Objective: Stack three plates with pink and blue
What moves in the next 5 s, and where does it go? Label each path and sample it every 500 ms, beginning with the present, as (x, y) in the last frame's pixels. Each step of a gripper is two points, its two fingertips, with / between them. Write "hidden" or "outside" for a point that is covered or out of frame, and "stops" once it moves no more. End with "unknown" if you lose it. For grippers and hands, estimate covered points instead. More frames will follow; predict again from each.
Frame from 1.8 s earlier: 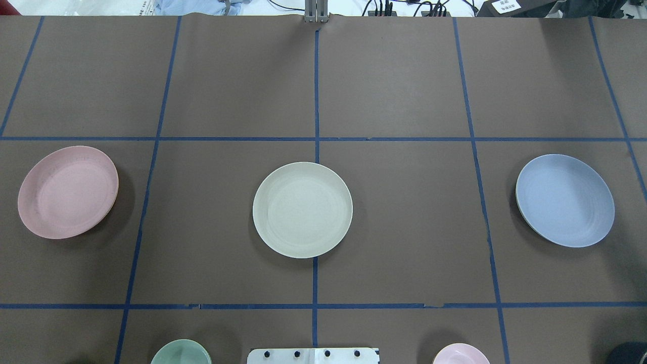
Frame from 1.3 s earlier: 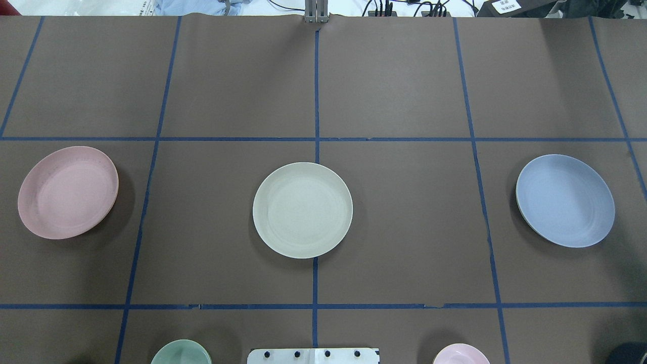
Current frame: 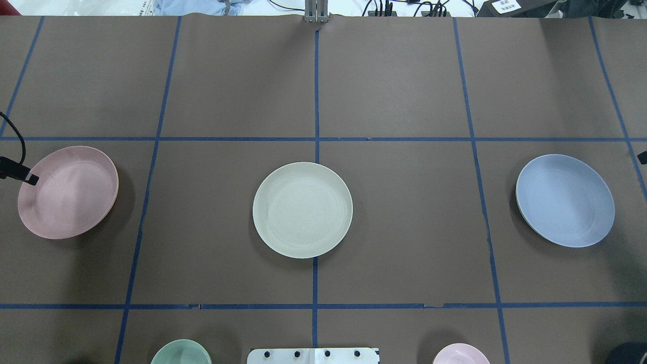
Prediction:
pink plate: (68, 192) (71, 193) (85, 188) (153, 175) (245, 179) (302, 203) (301, 209) stops
robot's left gripper: (7, 174)/(35, 181) (20, 185)/(44, 191) (39, 187)/(43, 188) (93, 156)/(94, 156) (210, 188)/(211, 187) (250, 205)/(252, 205) (245, 209)/(265, 205) (230, 179)/(264, 169) (221, 171)/(255, 161) stops
robot's right gripper: (641, 161)/outside (640, 161)/outside (639, 162)/outside (635, 160)/outside (631, 160)/outside (629, 161)/outside (627, 161)/outside (614, 175)/(645, 170) (600, 186)/(628, 180) (592, 189)/(616, 184) (588, 187)/(598, 185)

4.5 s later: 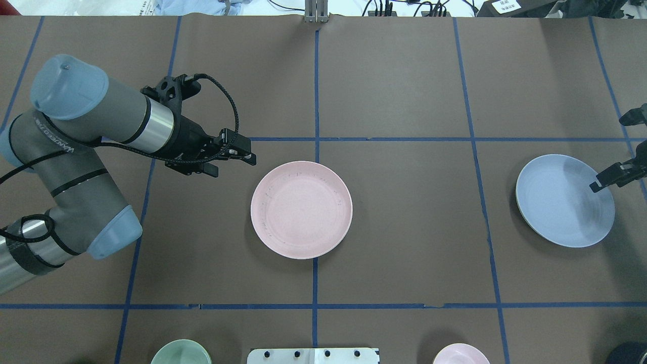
blue plate: (565, 200) (560, 202) (537, 184) (462, 180) (371, 181) (314, 190) (300, 201) (300, 205) stops
robot's left gripper: (218, 171)/(253, 161) (216, 172)/(250, 161) (216, 171)/(250, 160) (209, 160)/(243, 148) (200, 143)/(234, 129) (192, 132)/(225, 116) (192, 132)/(225, 116) (192, 132)/(226, 117) (176, 139)/(210, 127) (101, 131)/(134, 131) outside/(26, 111)
robot's right gripper: (592, 189)/(616, 184) (588, 187)/(598, 185) (580, 179)/(582, 179) (524, 160)/(526, 160) (413, 175)/(415, 176) (357, 213)/(358, 214) (345, 217)/(346, 218) (345, 210)/(361, 217) (408, 182)/(440, 199) (514, 142)/(550, 152) (624, 118)/outside

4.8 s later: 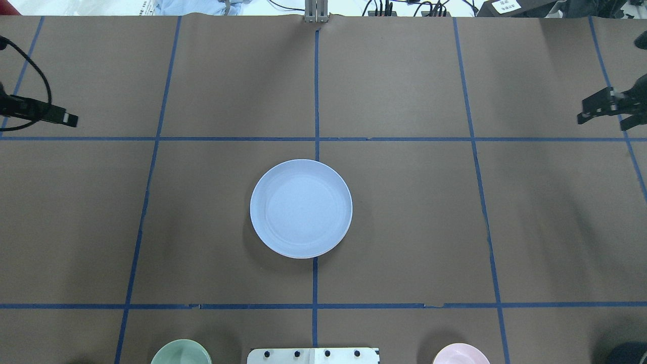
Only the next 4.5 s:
robot's left gripper: (41, 115)/(75, 121) outside outside outside outside outside outside outside outside outside
robot's right gripper: (579, 122)/(619, 127) outside outside outside outside outside outside outside outside outside

